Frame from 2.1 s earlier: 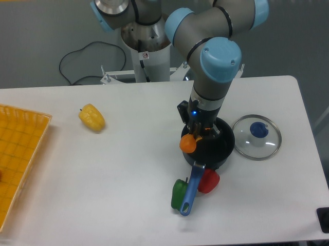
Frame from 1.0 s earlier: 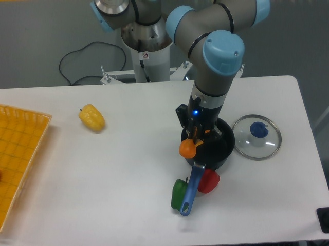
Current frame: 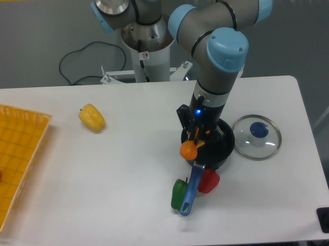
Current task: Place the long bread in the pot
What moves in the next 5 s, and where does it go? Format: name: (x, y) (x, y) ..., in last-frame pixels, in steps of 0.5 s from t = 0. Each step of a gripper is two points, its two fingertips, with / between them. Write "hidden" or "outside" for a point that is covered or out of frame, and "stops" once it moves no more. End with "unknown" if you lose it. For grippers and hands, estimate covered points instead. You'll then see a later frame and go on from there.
long orange bread: (197, 142) (199, 146) (200, 150) (202, 152) (203, 155) (203, 157) (203, 159) (201, 160) (198, 159) (196, 158) (194, 158)
gripper: (196, 143)/(191, 140) (197, 153)/(192, 150) (198, 157)/(193, 154) (201, 159)/(195, 155) (202, 161)/(196, 158) (203, 165)/(197, 162) (203, 167)/(197, 164) (199, 168)/(194, 164) (197, 166)/(192, 162) (194, 163)/(188, 158) (191, 162)/(185, 157)

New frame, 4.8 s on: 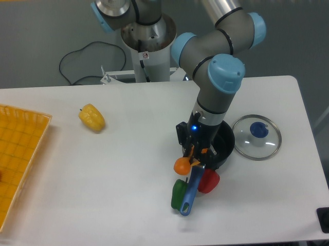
gripper: (191, 162)/(185, 157) (195, 163)/(185, 154) (201, 165)/(182, 148) (202, 166)/(180, 146) (202, 166)/(180, 147) (196, 169)/(171, 151) (190, 172)/(166, 154) (187, 176)/(164, 160) (187, 177)/(164, 161) (187, 181)/(164, 164) (185, 181)/(164, 166)

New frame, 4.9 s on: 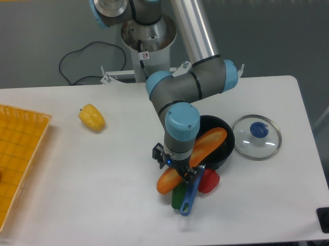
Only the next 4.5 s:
long orange bread: (192, 160) (192, 160) (192, 162) (190, 162) (190, 156) (191, 152) (193, 150) stops
gripper: (185, 181)/(163, 166) (181, 179)/(167, 169) (182, 179)/(169, 170) (181, 176)/(168, 167) (183, 166)/(170, 158) (186, 160)/(174, 152) (189, 158)/(176, 149) (194, 161)/(172, 144) (198, 160)/(174, 142) (216, 142)/(198, 120)

